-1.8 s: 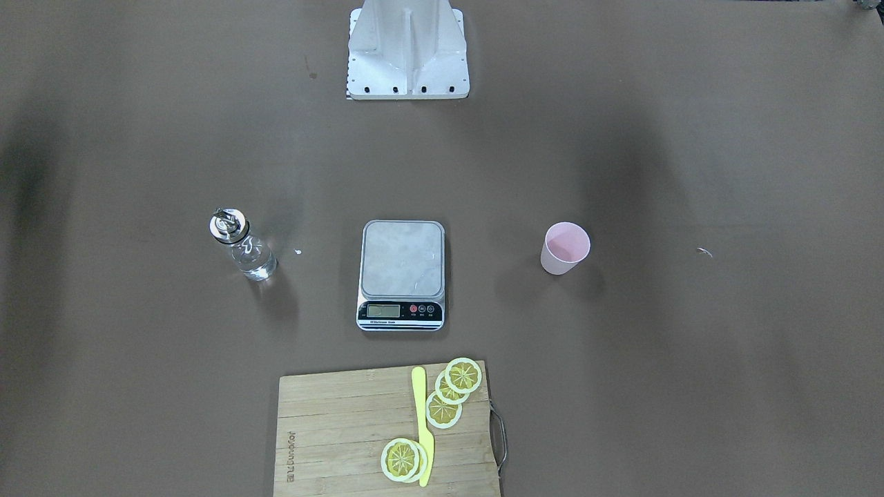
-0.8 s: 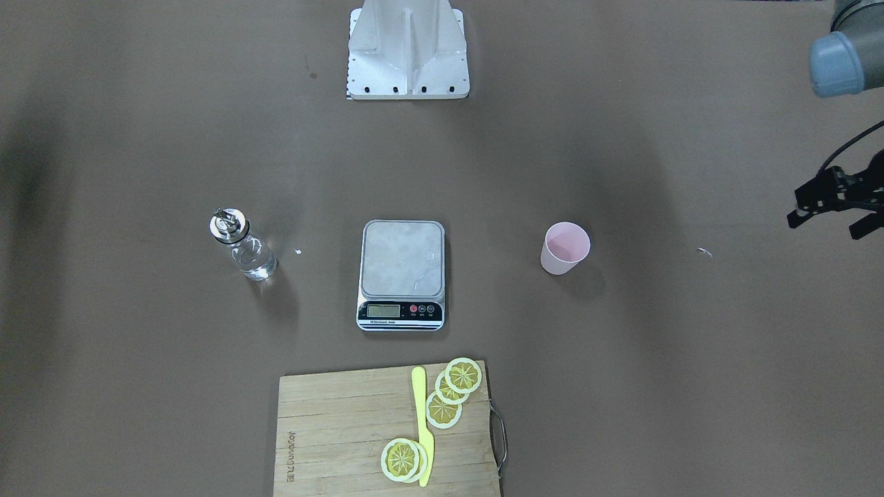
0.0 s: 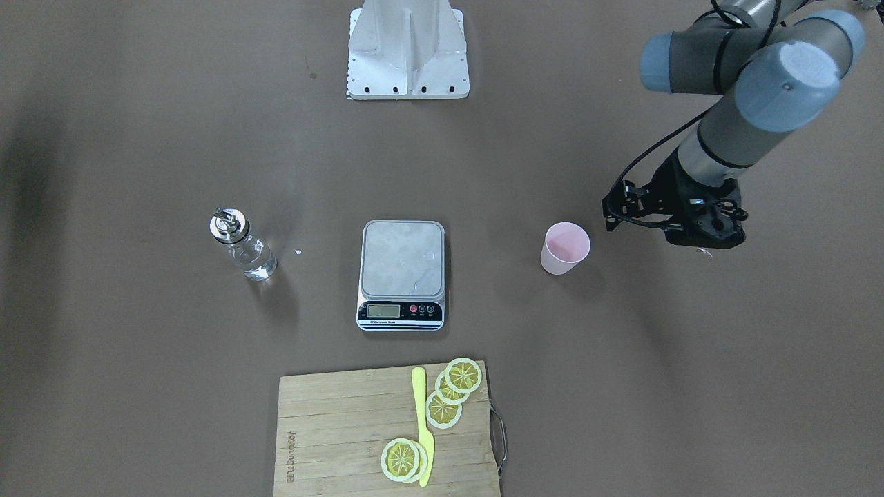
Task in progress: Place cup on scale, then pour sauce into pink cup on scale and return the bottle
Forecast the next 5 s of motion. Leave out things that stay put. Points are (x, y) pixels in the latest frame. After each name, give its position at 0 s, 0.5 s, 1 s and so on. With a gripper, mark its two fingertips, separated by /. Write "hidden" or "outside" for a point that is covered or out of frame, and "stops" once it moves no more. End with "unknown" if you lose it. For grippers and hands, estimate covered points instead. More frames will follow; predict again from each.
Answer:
pink cup: (565, 248) (565, 248) (565, 248) (565, 248) (565, 248) (564, 248) (557, 248) (542, 248) (527, 248) (491, 245) (437, 236)
robot's left gripper: (665, 231)/(612, 226) (635, 231)/(586, 228) (622, 239)/(583, 238) (611, 247)/(573, 247) (600, 244)/(563, 243) (595, 244)/(565, 243) (584, 243)/(572, 243) (579, 243)/(578, 243) (555, 242)/(554, 242) (503, 233)/(501, 233) (448, 224)/(446, 224)

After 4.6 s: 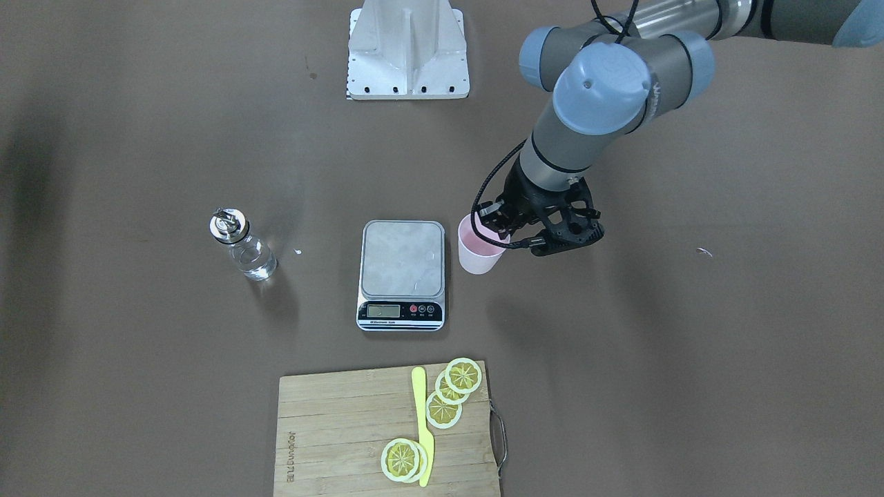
pink cup: (482, 244) (423, 233) (411, 233) (406, 234) (400, 235) stops
robot's left gripper: (486, 229)/(485, 229) (441, 223)/(439, 223) (428, 216)/(426, 217) (423, 218)/(421, 218) (424, 223)/(422, 224) (418, 227)/(417, 227) (446, 227)/(413, 233) (504, 227)/(452, 234) (568, 236)/(515, 241) (619, 243)/(566, 244) (631, 246)/(578, 247)
robot's right gripper: outside outside outside outside outside outside (33, 221)/outside (55, 200)/outside (77, 191)/(17, 236) (88, 200)/(33, 246) (102, 225)/(49, 270)

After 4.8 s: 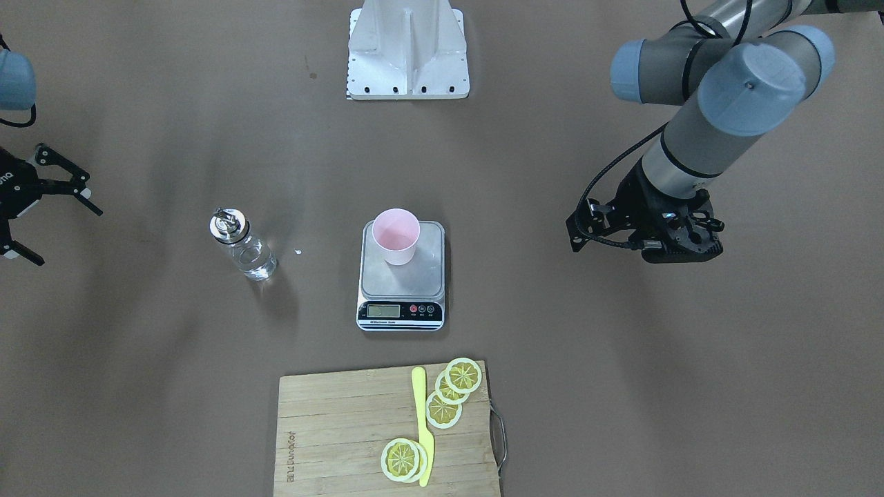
robot's left gripper: (628, 245)/(575, 245) (634, 246)/(581, 247) (664, 250)/(611, 249) (685, 252)/(632, 250) stops
robot's right gripper: (96, 213)/(42, 258) (129, 227)/(80, 271) (184, 227)/(140, 269) (209, 226)/(168, 267) (219, 219)/(179, 260) (230, 214)/(188, 252) (242, 205)/(201, 241) (251, 204)/(209, 236) (244, 211)/(198, 242) (257, 208)/(213, 238) (263, 209)/(218, 238)

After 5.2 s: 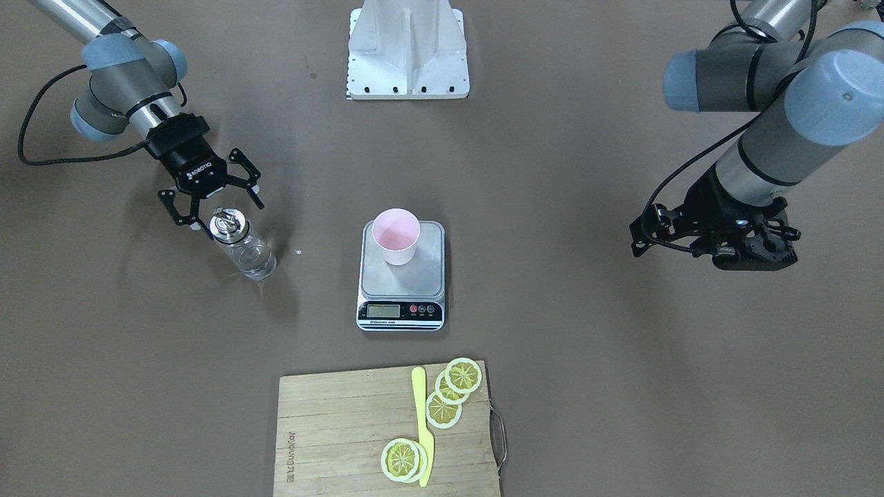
robot's left gripper: (689, 252)/(636, 251) (689, 252)/(635, 251) (689, 253)/(635, 251) (689, 253)/(635, 251) (689, 253)/(635, 252) (689, 253)/(635, 252) (689, 253)/(635, 252) (689, 253)/(635, 252) (689, 253)/(636, 251) (706, 254)/(651, 250) (768, 254)/(711, 242)
robot's right gripper: (263, 211)/(217, 240) (271, 222)/(225, 250) (274, 226)/(228, 254) (266, 234)/(219, 261) (273, 245)/(227, 272) (277, 250)/(232, 276) (274, 253)/(236, 276) (268, 256)/(235, 277) (268, 254)/(234, 275) (260, 257)/(223, 278) (250, 248)/(213, 267)

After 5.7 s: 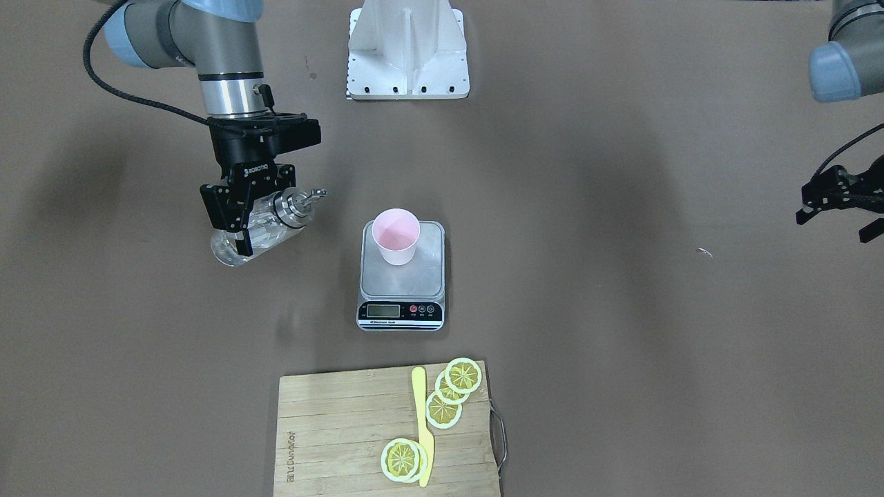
clear glass bottle with metal spout: (262, 228) (266, 230) (270, 232) (275, 234) (280, 234) (284, 234) (283, 233) (283, 231) stops
robot's left gripper: (869, 235)/(810, 217) outside/(841, 202) outside/(848, 194) outside/(851, 192) outside/(853, 193) outside/(854, 193) outside/(855, 192) outside/(856, 192) outside/(858, 193) stops
robot's right gripper: (284, 240)/(253, 254) (285, 236)/(261, 249) (271, 244)/(252, 255) (281, 252)/(266, 262) (285, 252)/(274, 260) (277, 250)/(269, 258) (277, 249)/(269, 257) (277, 247)/(271, 254) (280, 246)/(273, 253) (294, 248)/(279, 255) (298, 238)/(271, 247)

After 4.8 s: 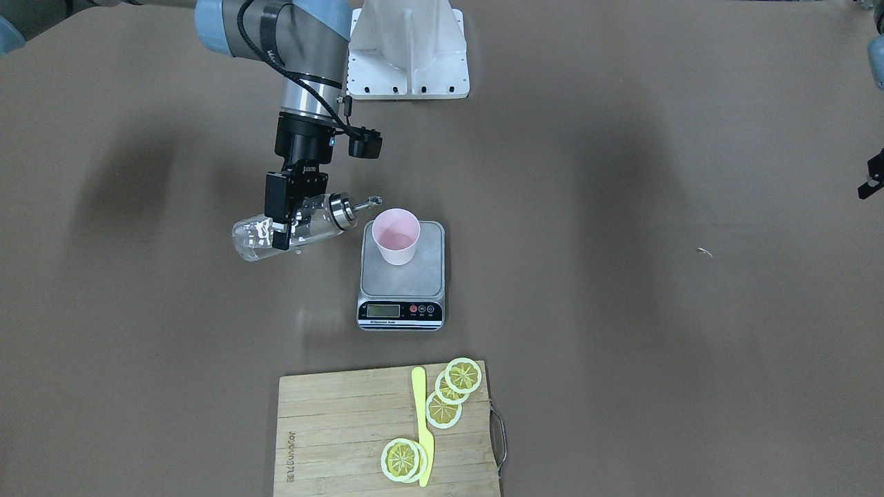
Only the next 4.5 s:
clear glass bottle with metal spout: (294, 226) (276, 226) (258, 225) (245, 231) (236, 242) (228, 254) (228, 248) (230, 245) (233, 243) (236, 242)
robot's left gripper: outside/(862, 196) outside/(863, 200) outside/(866, 200) outside/(873, 196) outside/(878, 195) stops
robot's right gripper: (299, 244)/(280, 251) (290, 241)/(256, 252) (278, 244)/(235, 256) (268, 243)/(224, 256) (260, 267)/(220, 281) (256, 266)/(217, 282) (254, 262)/(216, 277) (258, 255)/(221, 270) stops

